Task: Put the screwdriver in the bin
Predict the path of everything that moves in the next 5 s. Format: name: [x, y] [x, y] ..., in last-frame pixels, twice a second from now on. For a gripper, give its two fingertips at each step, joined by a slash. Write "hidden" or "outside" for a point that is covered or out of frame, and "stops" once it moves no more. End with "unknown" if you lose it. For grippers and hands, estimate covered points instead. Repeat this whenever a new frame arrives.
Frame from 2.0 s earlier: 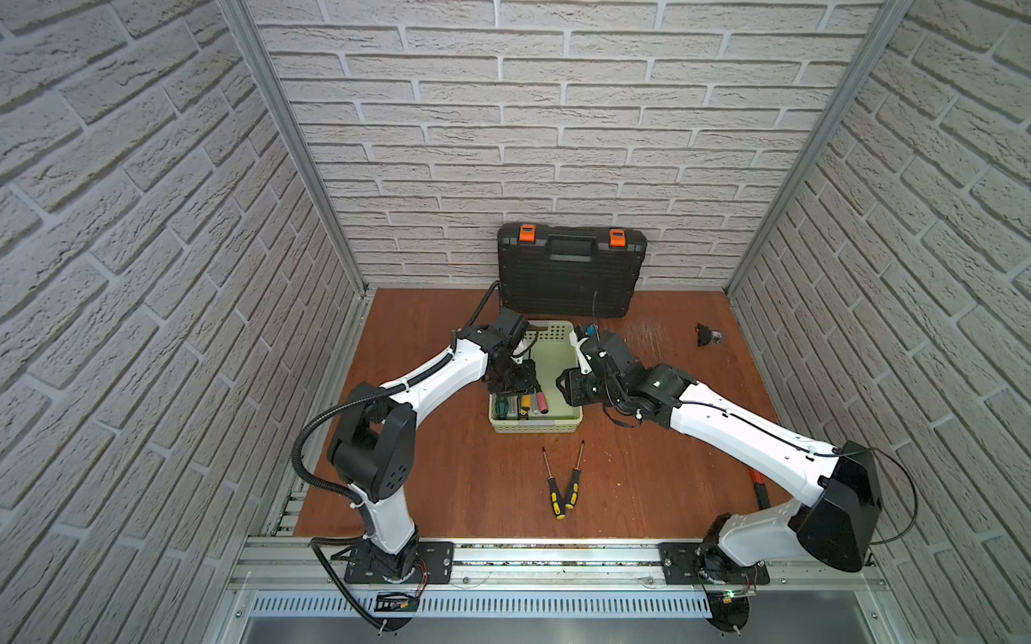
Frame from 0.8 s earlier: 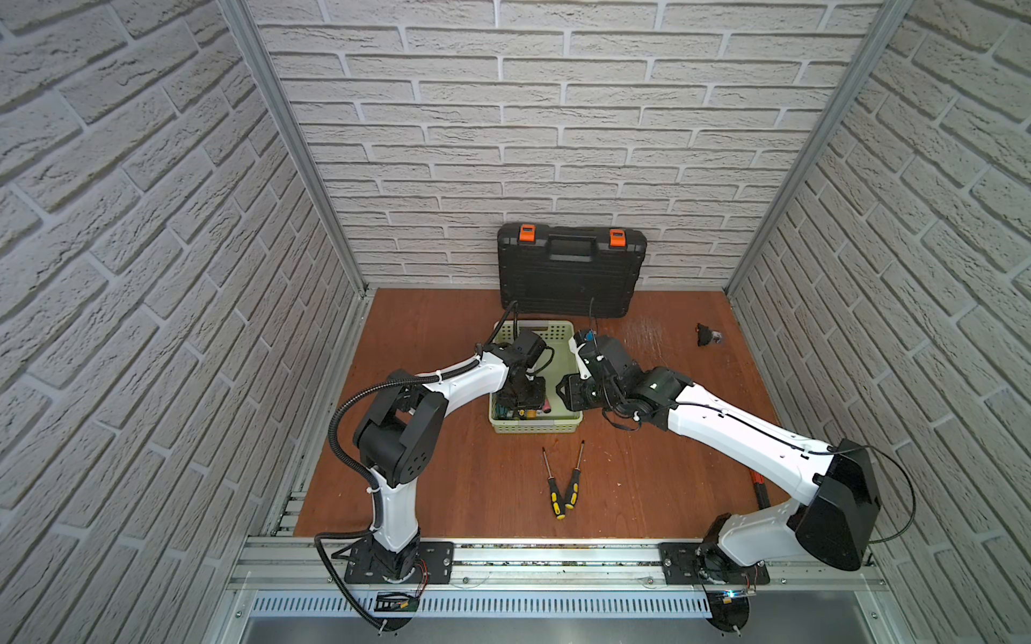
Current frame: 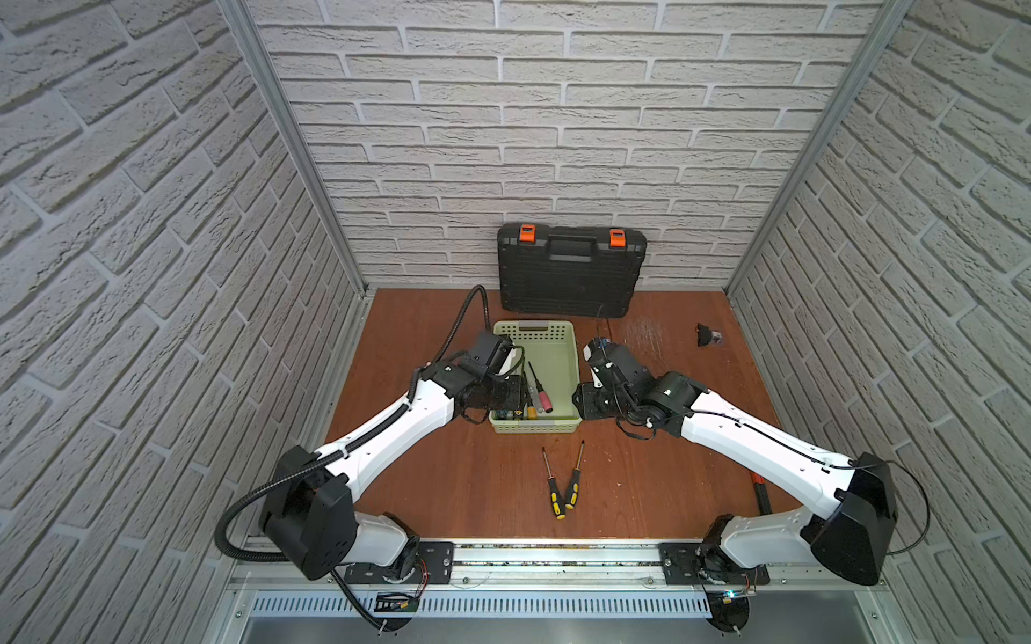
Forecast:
yellow and black screwdriver: [575, 477] [575, 477] [575, 477] [576, 475] [579, 474] [572, 437] [550, 385] [533, 380] [532, 390] stops
robot's left gripper: [512, 397]/[530, 398] [492, 424]/[512, 426] [480, 421]/[501, 424] [476, 423]/[497, 425] [474, 424]/[495, 426] [463, 411]/[485, 412] [449, 411]/[472, 410] stops
robot's right gripper: [570, 399]/[586, 398] [566, 466]/[587, 464] [562, 488]/[585, 489] [563, 490]/[581, 491] [572, 491]/[581, 492] [581, 475]/[591, 473] [538, 392]/[547, 393] [524, 391]/[532, 393] stops

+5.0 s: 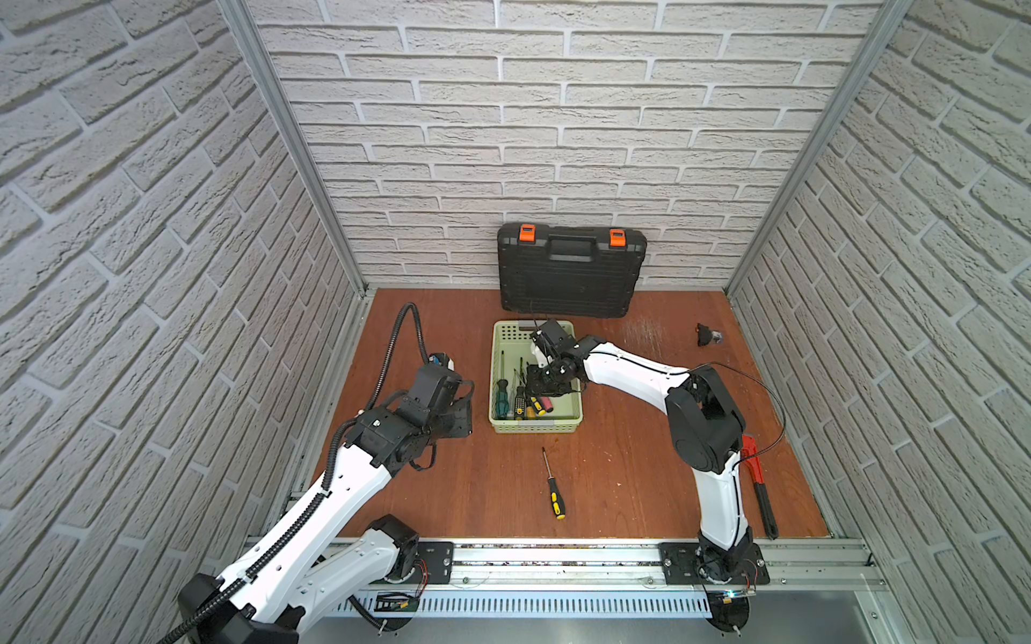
yellow and black screwdriver: [553, 485] [553, 485] [553, 485] [553, 485] [553, 485] [553, 485] [545, 449] [538, 394] [531, 388] stops
robot's left gripper: [445, 411]/[470, 410] [496, 451]/[519, 453] [536, 480]/[560, 483] [539, 493]/[562, 496] [543, 505]/[564, 509] [551, 507]/[560, 509] [551, 491]/[560, 494] [543, 400]/[552, 401] [531, 403]/[539, 404] stops
robot's right gripper: [523, 391]/[534, 391] [533, 357]/[545, 356] [569, 372]/[582, 370] [579, 383]/[593, 381] [582, 386]/[595, 385] [577, 388]/[590, 386] [575, 380]/[588, 378] [571, 368]/[584, 367] [569, 374]/[581, 373] stops

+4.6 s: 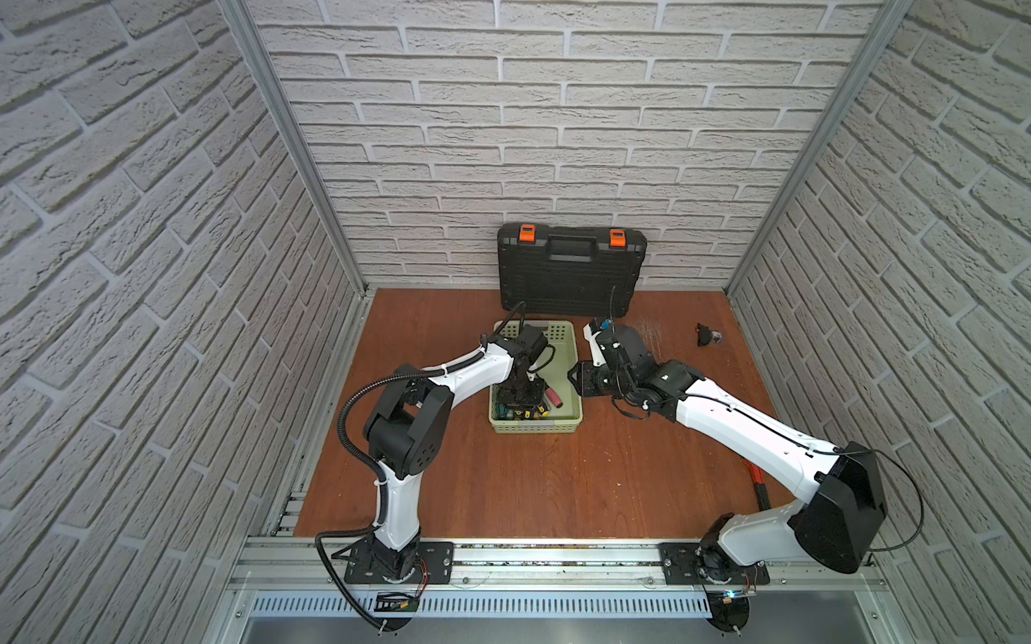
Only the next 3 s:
robot's left gripper: [527, 410]/[535, 410] [522, 395]/[540, 396] [461, 363]/[501, 361] [395, 376]/[436, 373] [383, 381]/[422, 377] stops
robot's right gripper: [567, 374]/[580, 374] [567, 376]/[579, 375] [585, 361]/[607, 358] [641, 359]/[683, 351] [645, 375]/[685, 370] [636, 391]/[672, 386] [639, 375]/[675, 371]

